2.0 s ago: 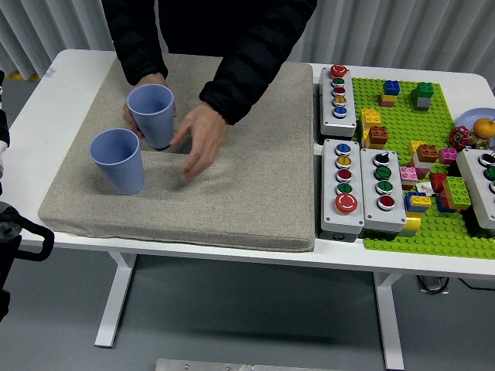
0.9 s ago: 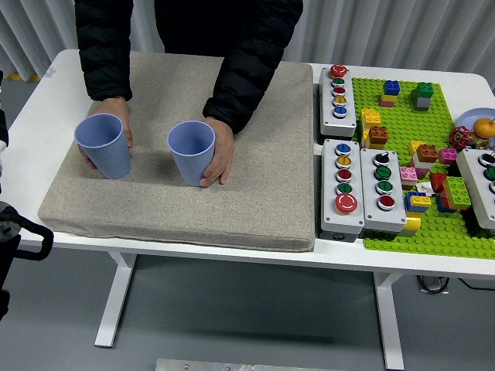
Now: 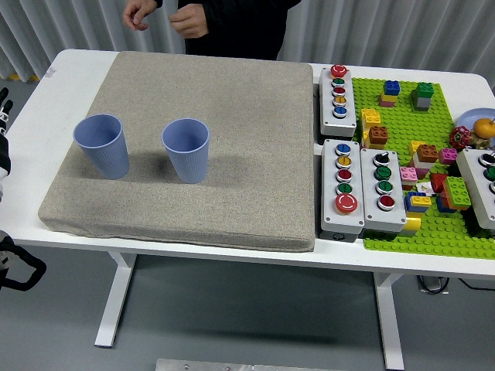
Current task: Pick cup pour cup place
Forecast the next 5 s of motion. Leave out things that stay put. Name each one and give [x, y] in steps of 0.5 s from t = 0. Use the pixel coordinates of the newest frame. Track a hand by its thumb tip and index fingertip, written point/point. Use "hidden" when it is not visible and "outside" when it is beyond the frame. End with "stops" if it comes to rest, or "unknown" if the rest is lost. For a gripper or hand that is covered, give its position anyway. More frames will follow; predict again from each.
white five-fingered robot hand: [11, 101]/[6, 89] [58, 125]/[17, 98] [87, 155]/[48, 121] [98, 155]/[61, 122] [108, 156]/[72, 123] [116, 155]/[82, 124] [120, 155]/[88, 129] [120, 154]/[90, 129] [120, 153]/[90, 129] [124, 149]/[93, 128] [126, 145]/[96, 128]
human hand on the right: [169, 18]/[173, 26] [247, 18]/[248, 33] outside outside [155, 31]/[160, 36] [147, 39]/[152, 42] outside outside outside outside outside

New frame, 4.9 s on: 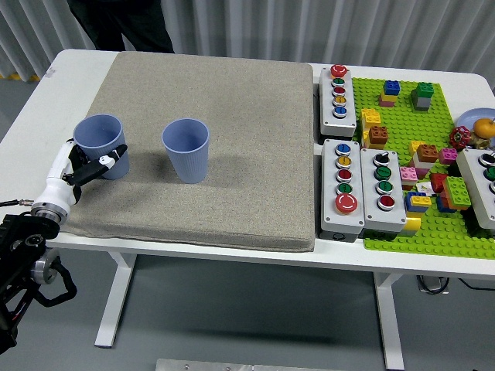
blue ribbed cup: [104, 146] [104, 146] [109, 146] [92, 147] [99, 146] [100, 140] [112, 130] [128, 120] [139, 114] [143, 115] [144, 116]
white five-fingered robot hand: [126, 145]/[96, 128] [127, 145]/[97, 128] [135, 150]/[106, 131] [117, 141]/[87, 129] [125, 140]/[94, 127] [127, 136]/[94, 118] [140, 134]/[107, 105] [156, 133]/[125, 91] [164, 134]/[139, 83] [165, 139]/[149, 86] [164, 140]/[157, 87]

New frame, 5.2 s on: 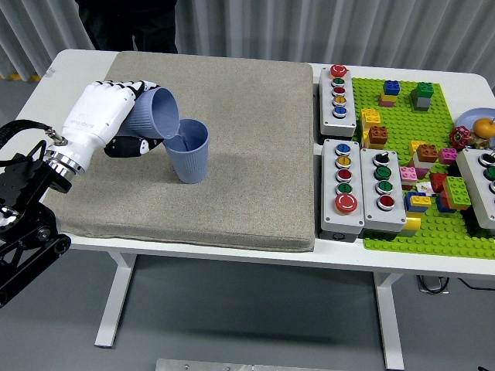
blue ribbed cup: [145, 115] [145, 116] [145, 116] [147, 115] [149, 113] [149, 111] [148, 108] [148, 107] [141, 96] [125, 61] [88, 80]
white five-fingered robot hand: [164, 139]/[160, 86] [162, 140]/[163, 88] [161, 140]/[165, 88] [162, 138]/[167, 87] [163, 136]/[170, 85] [162, 135]/[171, 84] [161, 132]/[171, 82] [161, 131]/[170, 80] [161, 119]/[156, 66] [156, 78]/[118, 26] [116, 74]/[78, 60]
human hand on the left: outside outside outside outside outside outside outside outside [122, 35]/[116, 36] [193, 22]/[186, 26] [195, 32]/[190, 37]
human hand on the right: outside [212, 3]/[217, 10] [163, 4]/[166, 11] outside outside outside [167, 2]/[174, 11] [198, 8]/[203, 17] [303, 20]/[304, 25] [259, 22]/[264, 26] [279, 21]/[285, 28]

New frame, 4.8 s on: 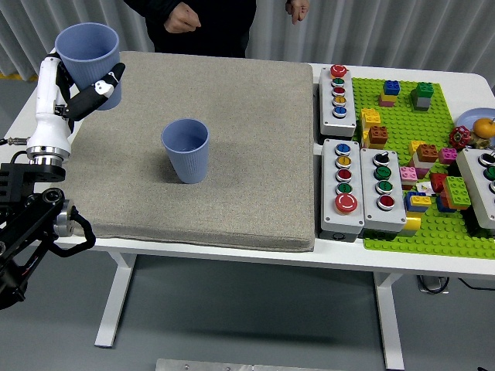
blue ribbed cup: [91, 66] [84, 100] [102, 120] [102, 134] [102, 146] [107, 149] [112, 150] [116, 151] [121, 155] stops
white five-fingered robot hand: [123, 65]/[80, 43] [107, 88]/[74, 85] [127, 111]/[94, 104] [127, 126]/[94, 117] [127, 139]/[95, 128] [131, 143]/[100, 132] [136, 145]/[105, 133] [141, 149]/[108, 134] [146, 155]/[113, 138] [152, 162]/[116, 138] [148, 163]/[108, 129]
human hand on the left: [200, 26]/[193, 29] [189, 42]/[185, 49] [152, 32]/[145, 36] [167, 33]/[159, 37] [171, 37]/[163, 42] [152, 41]/[141, 44] [147, 41]/[134, 43] [164, 38]/[153, 40] [151, 33]/[144, 36] [159, 39]/[151, 43] [162, 37]/[153, 41]
human hand on the right: [288, 12]/[294, 23] [265, 36]/[271, 35] [301, 59]/[306, 61] [309, 56]/[314, 59] [294, 46]/[299, 49] [264, 41]/[270, 45] [263, 49]/[269, 54] [275, 50]/[280, 54] [266, 43]/[271, 48] [258, 50]/[264, 55] [269, 44]/[274, 49]

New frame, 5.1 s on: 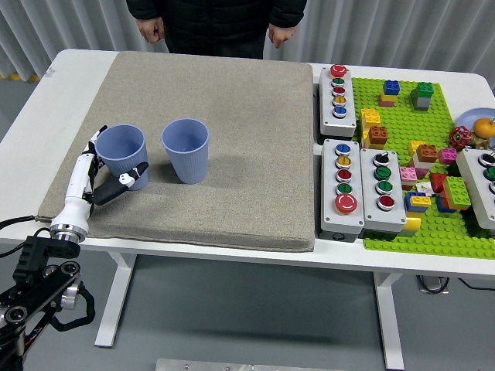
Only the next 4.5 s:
white five-fingered robot hand: [147, 164]/[106, 126] [141, 165]/[100, 127] [102, 122]/[71, 91] [24, 23]/[15, 11] outside outside outside outside outside outside
human hand on the left: [162, 37]/[153, 41] [168, 36]/[160, 40] [172, 56]/[166, 64] [180, 90]/[174, 112] [196, 117]/[167, 146] [210, 140]/[171, 169] [205, 136]/[170, 166] [222, 60]/[214, 72] [225, 48]/[222, 59] [224, 48]/[222, 60]
human hand on the right: [271, 42]/[277, 48] [257, 47]/[262, 53] [245, 54]/[249, 60] [226, 61]/[227, 71] [226, 65]/[226, 75] [226, 66]/[225, 76] [226, 66]/[226, 76] [222, 60]/[225, 68] [224, 50]/[227, 60] [224, 49]/[227, 59]

